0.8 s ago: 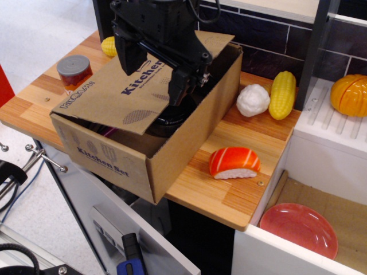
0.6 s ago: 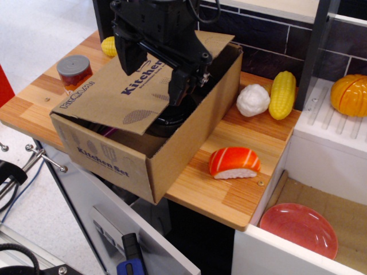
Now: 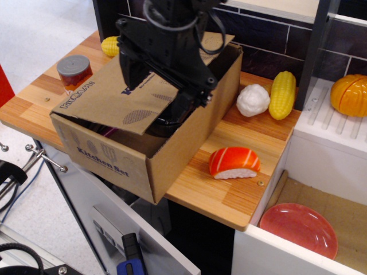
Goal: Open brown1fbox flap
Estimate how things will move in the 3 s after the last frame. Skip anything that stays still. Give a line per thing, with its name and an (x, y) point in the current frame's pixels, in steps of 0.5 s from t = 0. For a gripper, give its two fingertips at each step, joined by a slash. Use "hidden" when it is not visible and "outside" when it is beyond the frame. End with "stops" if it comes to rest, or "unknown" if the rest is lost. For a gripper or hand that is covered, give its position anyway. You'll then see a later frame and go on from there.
brown cardboard box flap: (142, 80) (142, 80) (141, 80) (137, 73) (122, 59) (106, 44) (89, 30)
black robot gripper: (131, 89)/(174, 121) (129, 99)/(171, 134) (121, 94)/(158, 132) (110, 75)/(144, 116) (83, 50)/(114, 86) (53, 25)/(79, 55) (23, 0)/(45, 24)

